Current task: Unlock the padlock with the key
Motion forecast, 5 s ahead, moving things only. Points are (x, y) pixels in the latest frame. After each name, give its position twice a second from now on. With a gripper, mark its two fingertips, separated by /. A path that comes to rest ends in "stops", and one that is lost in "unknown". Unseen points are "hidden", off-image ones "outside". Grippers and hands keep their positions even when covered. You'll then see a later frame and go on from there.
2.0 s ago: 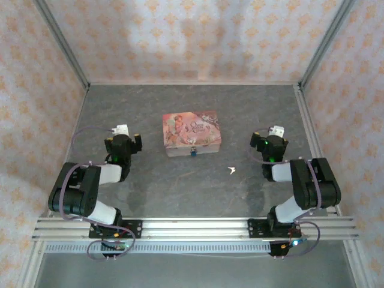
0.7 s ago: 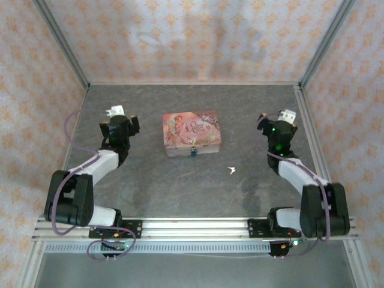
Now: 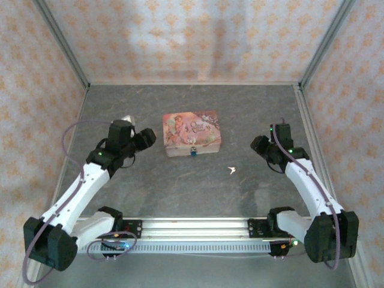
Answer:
small silver keys: (232, 170) (232, 170) (232, 170) (232, 170) hidden (230, 129) (224, 119) (219, 118) (219, 116) (218, 116) (219, 121)
robot's left gripper: (140, 140)/(152, 134) (162, 160)/(174, 157) (165, 162)/(176, 159) (164, 162)/(176, 159) (164, 162)/(176, 159) (176, 132)/(190, 128) (200, 111)/(207, 109) (211, 115)/(217, 113) (215, 113)/(217, 113) (214, 112)/(214, 112) (216, 118)/(217, 118)
robot's right gripper: (255, 144)/(263, 150) (239, 166)/(247, 169) (233, 166)/(240, 168) (233, 167)/(235, 167) (234, 157)/(234, 157) (236, 129)/(236, 129) (227, 118)/(227, 118) (223, 115)/(223, 115) (222, 114)/(222, 114) (220, 116)/(226, 118) (230, 121)/(233, 122)

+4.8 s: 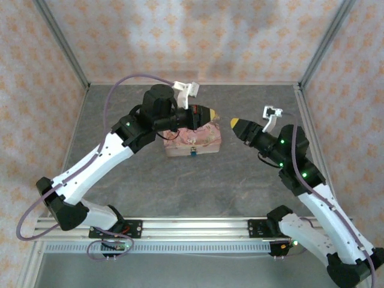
small silver keys: (217, 118) (222, 125) (222, 126) (221, 128) (222, 131) (222, 131) (222, 130) (222, 130) (223, 131) hidden hidden
robot's left gripper: (214, 113)/(214, 113) (219, 122)/(219, 122) (220, 123)/(220, 123) (221, 123)/(221, 123) (221, 124)/(221, 124) (221, 125)/(221, 125) (221, 126)/(221, 126) (215, 122)/(218, 123) (187, 125)/(199, 126) (174, 160)/(192, 161) (181, 158)/(199, 162)
robot's right gripper: (232, 120)/(237, 122) (225, 120)/(227, 120) (224, 123)/(225, 122) (222, 125)/(223, 125) (224, 129)/(224, 129) (224, 129)/(225, 128) (225, 129)/(225, 129) (225, 130)/(225, 130) (227, 128)/(227, 128) (215, 106)/(215, 106) (204, 90)/(204, 90)

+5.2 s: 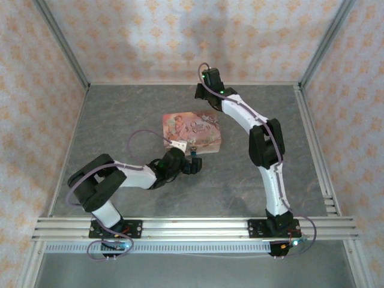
pink illustrated box: (192, 134) (195, 130) (197, 127) (199, 126) (202, 124) (203, 124) (203, 124) (203, 125) (208, 127) stops
small blue padlock: (193, 152) (197, 148) (199, 145) (201, 144) (205, 142) (205, 142) (205, 143) (203, 144) (204, 146) (208, 146) (211, 147)
robot's left gripper: (183, 157)/(200, 160) (192, 151)/(206, 155) (200, 147)/(211, 151) (189, 147)/(201, 149) (197, 145)/(208, 148) (206, 144)/(214, 147) (195, 150)/(206, 154) (195, 147)/(209, 151) (200, 147)/(213, 150) (205, 147)/(217, 152) (212, 149)/(222, 154)
robot's right gripper: (201, 90)/(201, 90) (201, 97)/(201, 97) (200, 100)/(200, 100) (199, 99)/(199, 99) (199, 99)/(199, 99) (198, 99)/(198, 99) (208, 95)/(208, 95) (216, 98)/(216, 98) (218, 102)/(218, 102) stops

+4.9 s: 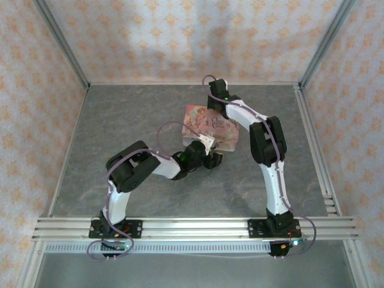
robot's left gripper: (211, 149)/(221, 154) (214, 149)/(219, 151) (214, 149)/(214, 149) (206, 149)/(213, 151) (193, 148)/(200, 149) (196, 148)/(203, 149) (202, 150)/(209, 152) (208, 152)/(214, 155) (207, 152)/(211, 153) (204, 150)/(212, 153) (202, 149)/(211, 151)

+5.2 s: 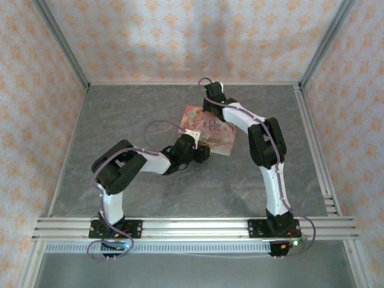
pink illustrated box: (208, 130) (208, 130) (207, 131) (208, 132) (209, 130) (212, 128) (213, 125) stops
small blue padlock: (203, 145) (203, 146) hidden hidden (202, 152) (205, 149) (208, 144) (211, 143) (208, 142) (211, 141) (213, 142)
robot's left gripper: (203, 148)/(209, 149) (203, 149)/(206, 149) (201, 150)/(204, 151) (200, 151)/(203, 151) (201, 152)/(203, 151) (208, 148)/(209, 147) (210, 140)/(211, 139) (198, 153)/(207, 152) (200, 148)/(209, 149) (207, 144)/(216, 147) (212, 145)/(219, 149)
robot's right gripper: (212, 104)/(212, 104) (211, 104)/(211, 104) (212, 105)/(212, 105) (215, 110)/(215, 110) (222, 121)/(222, 121) (226, 147)/(226, 147) (226, 150)/(226, 150) (234, 123)/(234, 123) (227, 97)/(227, 97) (224, 100)/(224, 100) (223, 100)/(223, 100)

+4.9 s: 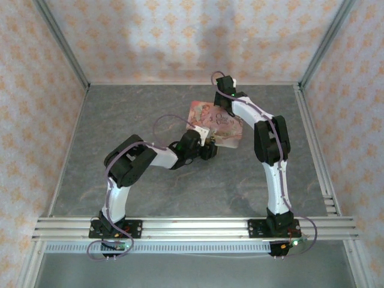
small blue padlock: (212, 141) (218, 144) (220, 143) (222, 142) (217, 144) (216, 144) (220, 144) (224, 145) (219, 144) (213, 142) (212, 143)
robot's left gripper: (210, 145)/(217, 148) (215, 146)/(221, 149) (218, 145)/(224, 148) (221, 144)/(225, 146) (212, 146)/(219, 149) (212, 146)/(219, 149) (219, 148)/(225, 151) (222, 148)/(228, 150) (218, 147)/(226, 149) (212, 145)/(217, 146) (213, 145)/(216, 146)

